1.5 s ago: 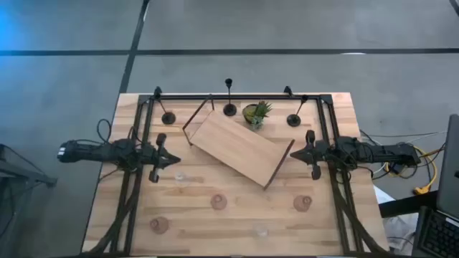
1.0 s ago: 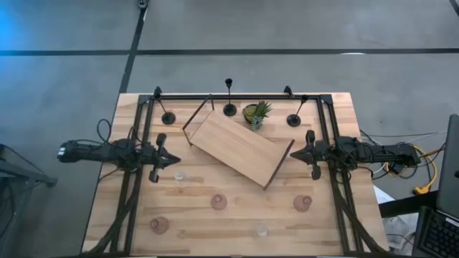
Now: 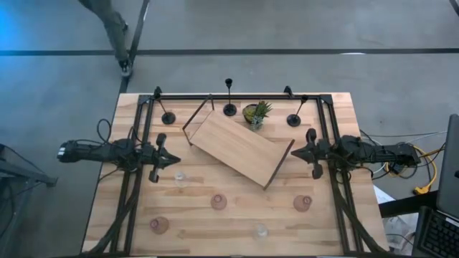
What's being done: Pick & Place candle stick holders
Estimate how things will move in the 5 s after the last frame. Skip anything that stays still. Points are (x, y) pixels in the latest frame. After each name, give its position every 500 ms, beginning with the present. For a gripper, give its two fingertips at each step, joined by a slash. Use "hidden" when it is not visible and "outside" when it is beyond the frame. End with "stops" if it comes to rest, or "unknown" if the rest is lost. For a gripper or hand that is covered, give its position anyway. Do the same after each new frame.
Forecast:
short black candlestick holder: (297, 113) (297, 113) (297, 113) (297, 113) (297, 113) (297, 113) (297, 112) (297, 109) (297, 105) (287, 112) (274, 122)
robot's right gripper: (291, 153)/(291, 153) (308, 132)/(308, 132) (302, 108)/(302, 108) (302, 107)/(302, 107) (310, 106)/(310, 106) (304, 113)/(304, 113) (298, 112)/(304, 108) (293, 108)/(298, 105) (296, 103)/(296, 103) (289, 99)/(289, 99) (273, 119)/(273, 118)

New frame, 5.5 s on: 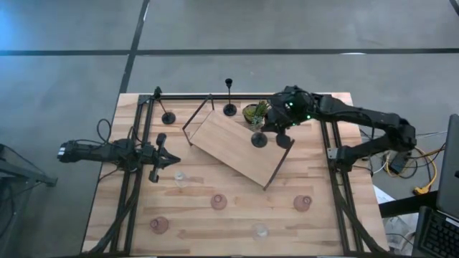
robot's right gripper: (261, 130)/(261, 130) (256, 133)/(256, 133) (256, 133)/(256, 133) (257, 132)/(257, 132) (258, 133)/(258, 133) (258, 134)/(258, 133) (258, 135)/(258, 133) (258, 138)/(258, 129) (272, 139)/(273, 128) (283, 114)/(288, 104) (270, 89)/(274, 82)

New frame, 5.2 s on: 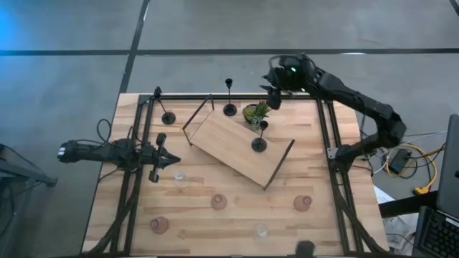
tall black candlestick holder: (229, 100) (229, 100) (229, 100) (229, 100) (229, 100) (230, 99) (233, 99) (238, 109) (243, 119) stops
robot's right gripper: (260, 85)/(262, 78) (244, 89)/(245, 84) (236, 94)/(237, 88) (232, 94)/(232, 89) (228, 92)/(228, 88) (227, 95)/(227, 91) (233, 90)/(233, 90) (241, 96)/(241, 96) (242, 113)/(242, 113) (240, 115)/(240, 115) (247, 117)/(247, 116)

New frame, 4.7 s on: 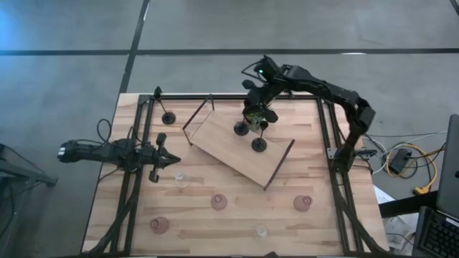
robot's right gripper: (244, 114)/(244, 114) (246, 117)/(246, 117) (247, 118)/(247, 118) (246, 120)/(246, 120) (246, 121)/(245, 120) (247, 122)/(244, 116) (251, 121)/(247, 112) (264, 113)/(261, 104) (293, 122)/(292, 117) (300, 128)/(300, 128) (307, 131)/(307, 131)

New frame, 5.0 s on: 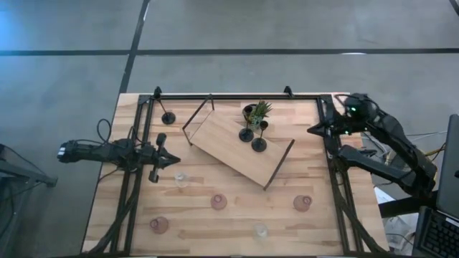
robot's left gripper: (182, 160)/(181, 162) (182, 160)/(182, 161) (182, 160)/(181, 161) (181, 158)/(181, 160) (172, 132)/(173, 133) (164, 118)/(167, 120) (157, 116)/(164, 119) (156, 115)/(164, 117) (156, 110)/(164, 112) (159, 106)/(166, 107) (170, 106)/(170, 107)
robot's right gripper: (307, 131)/(307, 131) (317, 134)/(317, 134) stops

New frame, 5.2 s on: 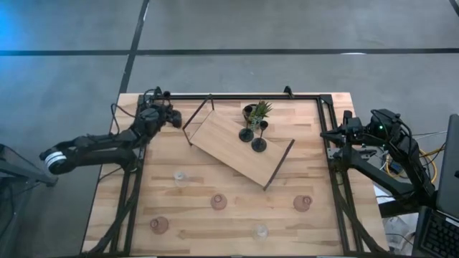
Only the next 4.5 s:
medium black candlestick holder: (171, 108) (173, 89) (190, 90) (213, 96) (224, 103) (227, 108) (231, 113) stops
robot's left gripper: (171, 103)/(172, 104) (171, 85)/(172, 85) (189, 83)/(189, 84) (216, 92)/(216, 93) (228, 101)/(228, 102) (229, 108)/(229, 109) (233, 111)/(233, 111) (234, 110)/(234, 111) (233, 112)/(234, 112) (235, 114)/(235, 115)

